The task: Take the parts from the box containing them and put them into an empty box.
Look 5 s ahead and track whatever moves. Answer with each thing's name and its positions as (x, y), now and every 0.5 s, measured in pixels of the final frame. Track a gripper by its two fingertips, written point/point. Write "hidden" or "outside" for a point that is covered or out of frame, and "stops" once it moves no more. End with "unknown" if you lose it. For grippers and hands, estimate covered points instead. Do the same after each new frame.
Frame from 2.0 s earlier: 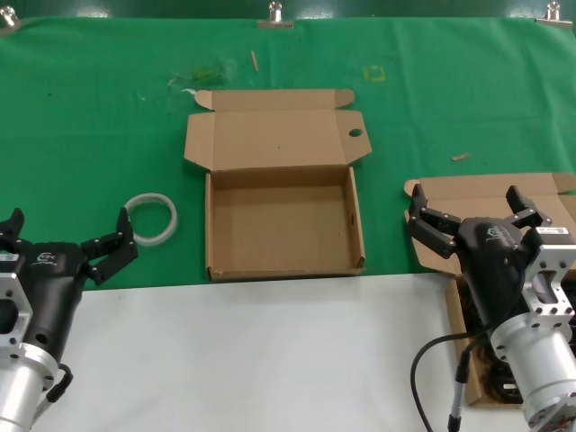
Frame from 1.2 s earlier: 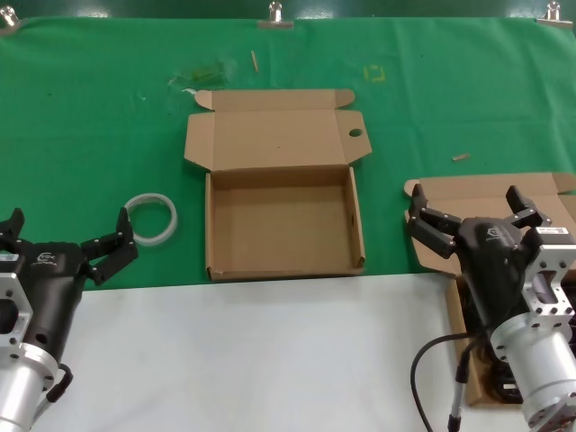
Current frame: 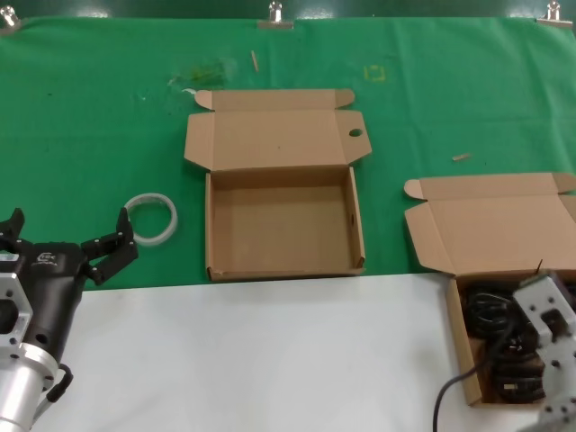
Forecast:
bundled black power cord: (531, 295) (531, 295) (531, 295) (531, 295) (531, 295) (531, 295) (537, 291) (544, 252) (456, 204) (341, 199) (295, 204)
robot's right gripper: (545, 314)/outside (525, 341)/outside (529, 343)/outside (532, 339)/outside (542, 331)/outside (543, 324)/(571, 282) (547, 319)/(562, 299) (560, 276)/(568, 267) (453, 204)/(461, 194) (340, 218)/(345, 208) (303, 218)/(309, 208)

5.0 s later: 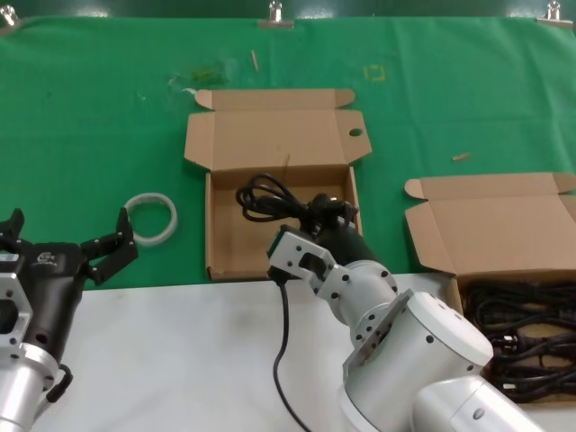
bundled black power cord: (295, 204) (294, 207) (277, 193) stops
robot's right gripper: (303, 218)/(309, 208) (306, 223)/(315, 206) (302, 232)/(320, 199) (300, 237)/(340, 182) (316, 214)/(384, 164) (343, 192)/(428, 158) (374, 180)/(466, 162) (406, 182)/(499, 177) (424, 189)/(515, 190) stops

